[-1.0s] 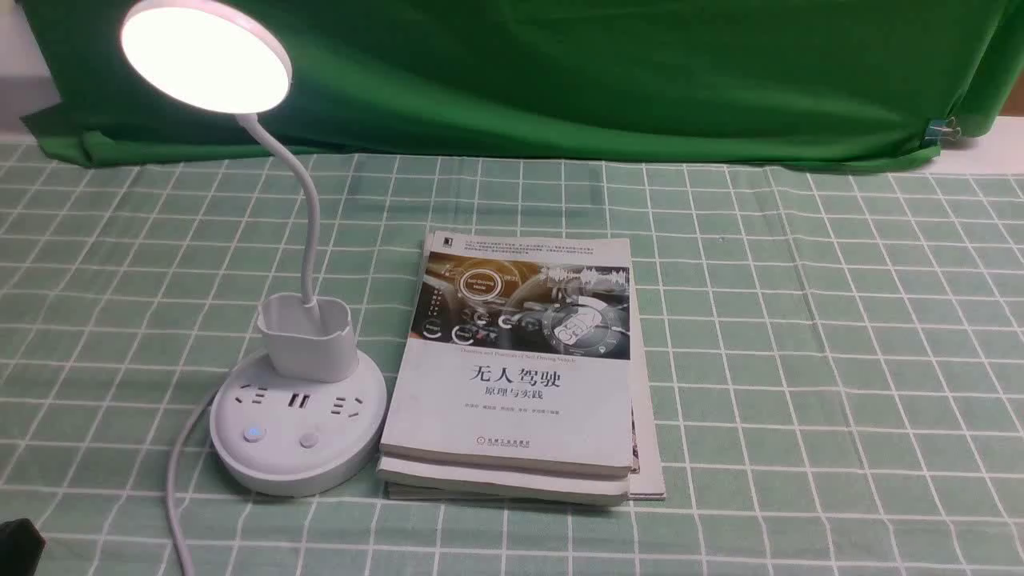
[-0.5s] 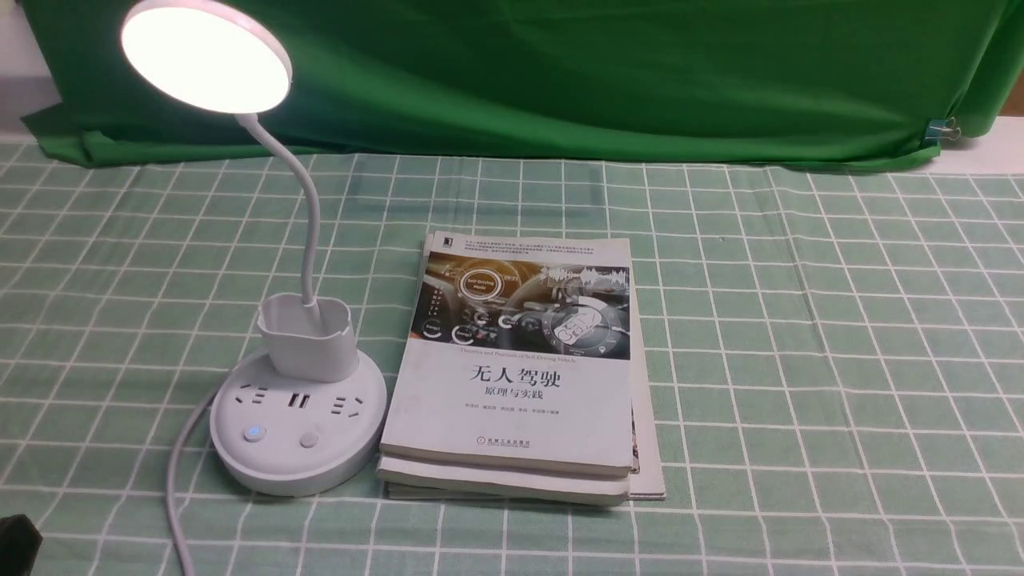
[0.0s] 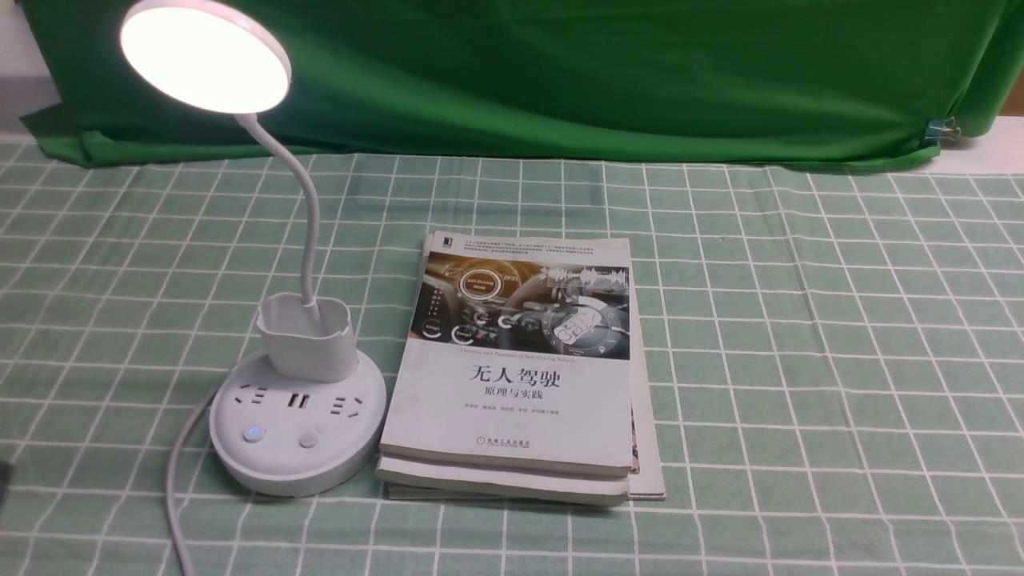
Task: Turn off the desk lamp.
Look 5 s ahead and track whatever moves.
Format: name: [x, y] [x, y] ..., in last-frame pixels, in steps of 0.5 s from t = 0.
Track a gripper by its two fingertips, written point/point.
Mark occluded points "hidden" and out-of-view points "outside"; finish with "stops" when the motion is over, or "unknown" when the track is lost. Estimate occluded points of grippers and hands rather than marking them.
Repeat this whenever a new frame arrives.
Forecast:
robot's left gripper: outside [46, 443]/[47, 442] [230, 488]/[230, 488] [307, 442]/[307, 442] [312, 442]/[312, 442] [306, 418]/[306, 418] [307, 438]/[308, 438] [252, 362]/[252, 362] [103, 444]/[103, 444] [100, 451]/[100, 451] [92, 451]/[92, 451]

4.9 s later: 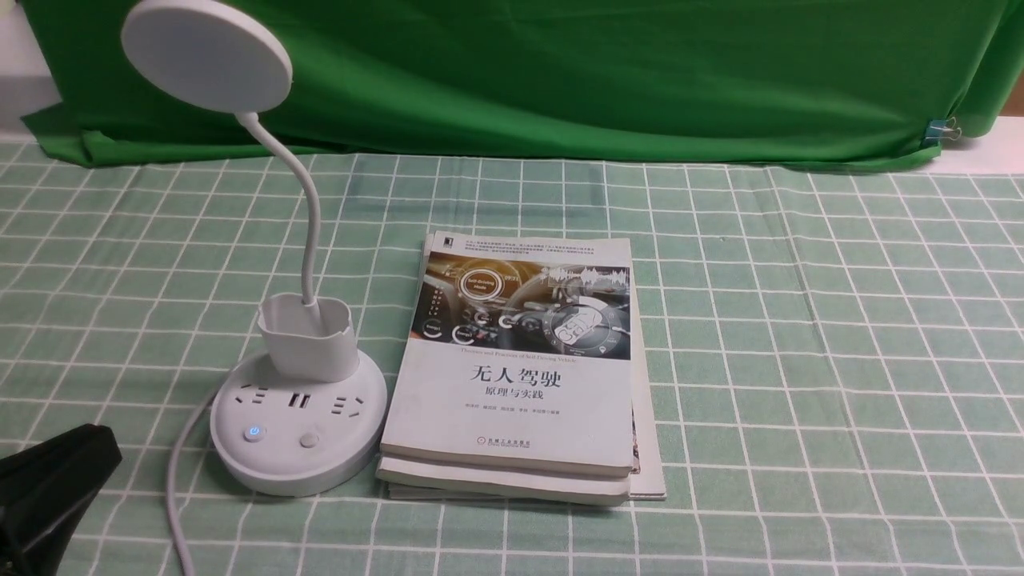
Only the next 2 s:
robot's left gripper: [93, 451]/[93, 451] [25, 505]/[26, 505] [13, 547]/[13, 547] stops

